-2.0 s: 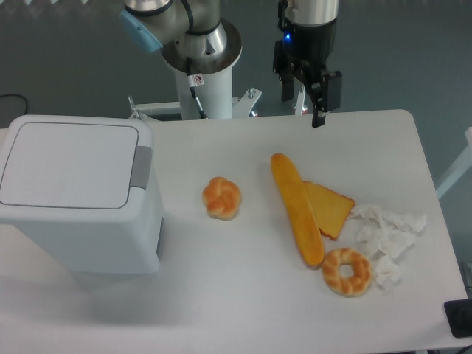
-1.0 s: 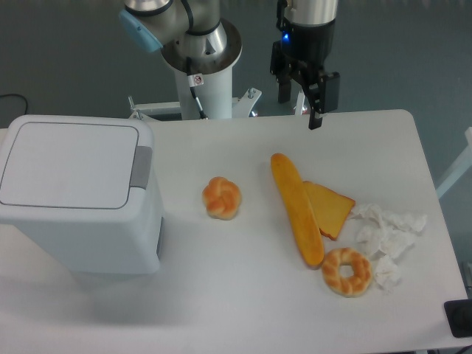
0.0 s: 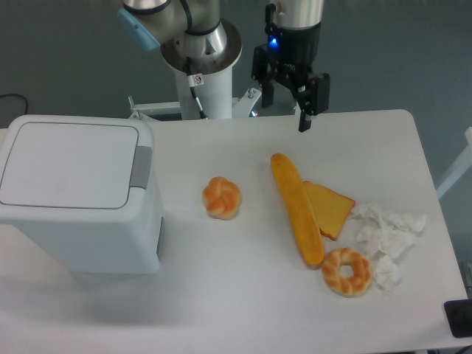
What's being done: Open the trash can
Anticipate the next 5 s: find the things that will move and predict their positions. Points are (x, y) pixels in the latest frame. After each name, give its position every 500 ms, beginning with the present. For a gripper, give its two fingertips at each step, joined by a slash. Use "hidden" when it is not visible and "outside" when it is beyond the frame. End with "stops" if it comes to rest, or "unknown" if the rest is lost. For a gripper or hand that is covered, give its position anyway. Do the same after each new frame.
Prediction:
gripper: (303, 129)/(268, 106) (295, 139)/(254, 119) (279, 146)/(236, 128) (280, 152)/(232, 137) (263, 163)/(212, 153) (244, 172)/(192, 166) (232, 174)/(181, 169) (225, 176)/(174, 169) (223, 177)/(172, 170) (215, 179)/(165, 171) (208, 182)/(159, 173)

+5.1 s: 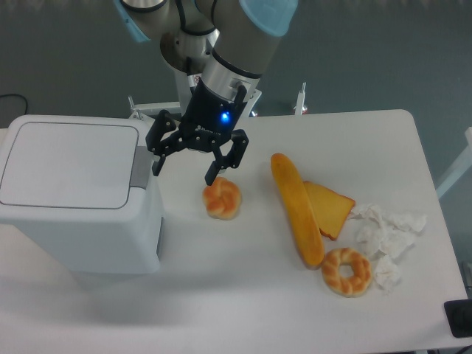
white trash can lid: (69, 164) (69, 164) (69, 164) (69, 164) (69, 164) (69, 164) (69, 164) (69, 164) (68, 164) (68, 164) (51, 152)

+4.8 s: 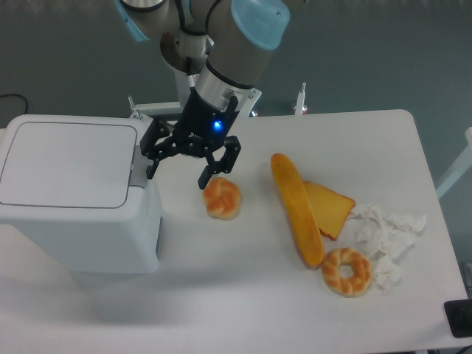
white trash can lid: (68, 164) (18, 128) (13, 136) (13, 142) stops
gripper: (199, 186)/(151, 177) (199, 186)/(151, 177) (199, 187)/(151, 178) (199, 187)/(151, 178) (208, 184)/(158, 174) (222, 183)/(168, 172) (238, 178)/(183, 165) (247, 173)/(194, 154) (274, 166)/(227, 149) (272, 162)/(230, 143) (255, 163)/(217, 141)

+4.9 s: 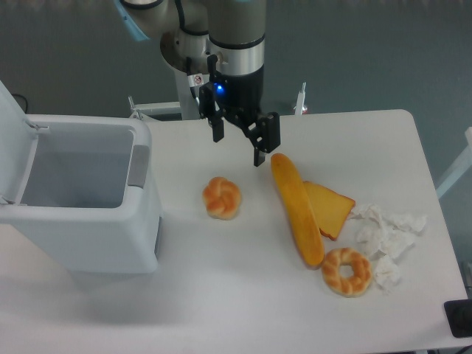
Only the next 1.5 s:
gripper: (258, 164)/(220, 141) (248, 159)/(211, 134) stops

